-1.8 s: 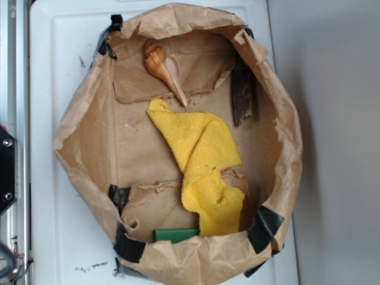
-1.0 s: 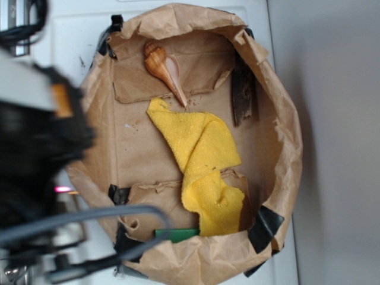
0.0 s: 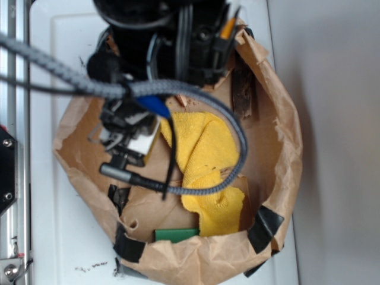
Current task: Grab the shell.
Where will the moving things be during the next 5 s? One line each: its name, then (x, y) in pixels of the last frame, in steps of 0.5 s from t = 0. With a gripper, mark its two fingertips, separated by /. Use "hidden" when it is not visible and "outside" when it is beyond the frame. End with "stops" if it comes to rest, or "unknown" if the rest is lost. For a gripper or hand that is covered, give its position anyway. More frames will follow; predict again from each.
black robot gripper: (148, 132)/(199, 76) (144, 136)/(191, 84) (147, 137)/(192, 94) (146, 125)/(191, 86) (136, 107)/(181, 70) (135, 108)/(181, 73) (148, 119)/(193, 85) (143, 122)/(190, 88) (134, 103)/(181, 71) (138, 92)/(183, 62) (144, 92)/(185, 64)

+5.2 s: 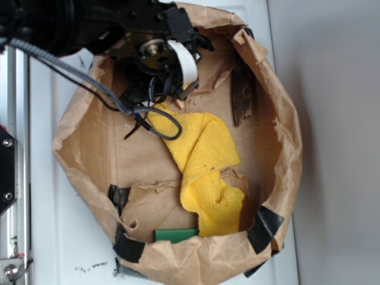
black robot gripper: (143, 94)/(183, 67) (144, 92)/(176, 72) (145, 90)/(171, 74) (139, 81)/(166, 60) (135, 77)/(169, 51) (134, 79)/(174, 48) (137, 89)/(181, 53) (139, 94)/(184, 60) (145, 100)/(189, 69) (148, 99)/(188, 71) (151, 97)/(183, 75)

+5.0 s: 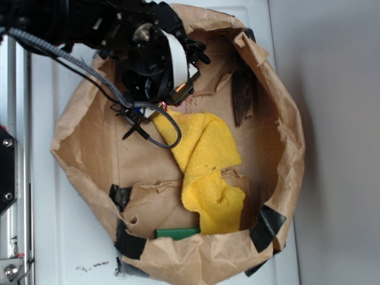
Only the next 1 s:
black robot gripper: (151, 97)/(183, 75) (153, 98)/(180, 79) (151, 97)/(176, 79)

